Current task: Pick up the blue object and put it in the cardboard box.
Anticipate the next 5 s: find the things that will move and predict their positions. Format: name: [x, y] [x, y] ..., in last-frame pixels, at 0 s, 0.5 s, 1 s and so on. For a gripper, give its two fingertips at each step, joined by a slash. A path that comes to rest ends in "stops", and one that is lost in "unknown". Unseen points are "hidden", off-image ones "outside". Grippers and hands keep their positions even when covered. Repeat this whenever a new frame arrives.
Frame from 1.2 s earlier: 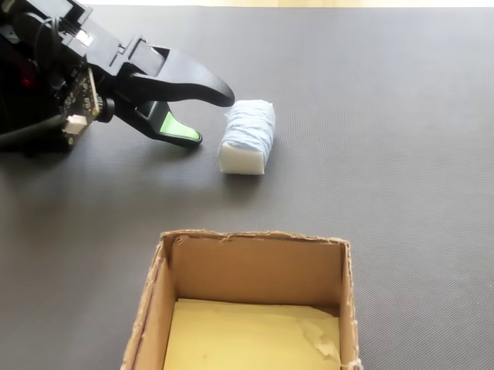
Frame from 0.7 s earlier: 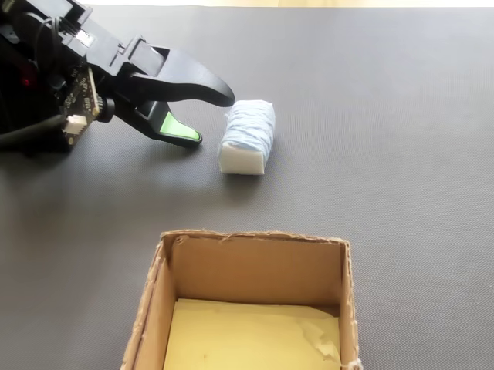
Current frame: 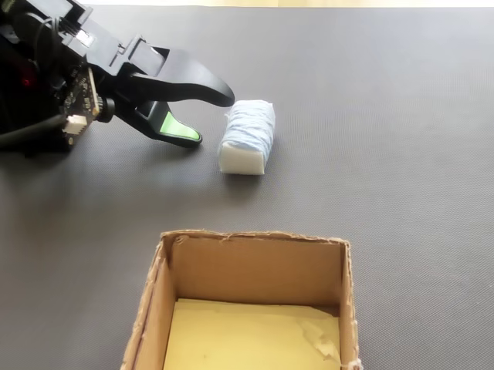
light blue yarn-wrapped block: [247, 136] [247, 136] [247, 136] [247, 136] [247, 136] [247, 136] [249, 138] [255, 140] [262, 139] [268, 135] [237, 120]
black gripper with green pad: [232, 101]/[200, 140] [232, 101]/[200, 140] [232, 101]/[200, 140] [238, 97]/[204, 134] [243, 92]/[208, 128] [249, 88]/[212, 123] [260, 111]/[211, 130] [278, 131]/[226, 144] [290, 133]/[244, 148] [295, 129]/[259, 146] [264, 112]/[230, 137]

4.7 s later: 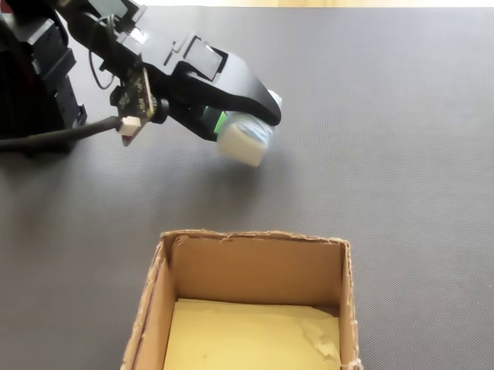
light blue yarn-wrapped block: [249, 127] [226, 113] [206, 109] [202, 145] [209, 212] [230, 281] [274, 332] stops
black gripper with green pad: [277, 120]/[241, 142] [252, 105]/[220, 132] [231, 103]/[200, 130] [224, 143]/[196, 161] [229, 214]/[206, 221] [234, 259]/[220, 262] [258, 187]/[249, 215] [298, 57]/[275, 107] [265, 76]/[238, 119] [234, 95]/[203, 130] [233, 96]/[203, 131]

